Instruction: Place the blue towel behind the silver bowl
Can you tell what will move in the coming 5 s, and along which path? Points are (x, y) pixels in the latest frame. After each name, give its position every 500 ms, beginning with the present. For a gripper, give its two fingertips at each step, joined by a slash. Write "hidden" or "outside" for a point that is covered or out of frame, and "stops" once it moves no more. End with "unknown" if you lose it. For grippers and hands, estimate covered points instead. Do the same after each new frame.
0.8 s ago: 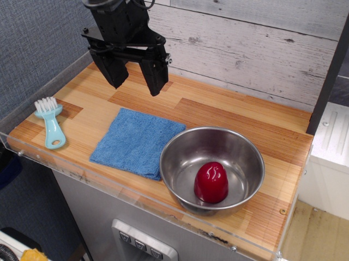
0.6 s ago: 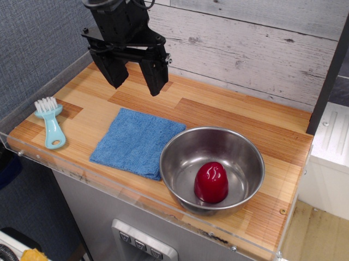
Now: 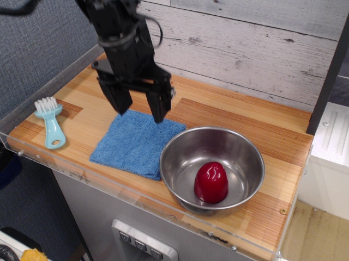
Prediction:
blue towel: (139, 142) (139, 142) (139, 142) (139, 138) (149, 125) (164, 117) (179, 112) (200, 111) (232, 121) (244, 125) (244, 125)
black gripper: (122, 114)/(159, 123) (124, 132)/(159, 142) (124, 141)/(157, 152) (124, 141)/(158, 149) (135, 127)/(168, 134) (149, 118)/(182, 124) (164, 113)/(197, 120) (185, 111)/(218, 119) (217, 122)/(252, 131) (229, 126)/(265, 136) (230, 112)/(268, 121)

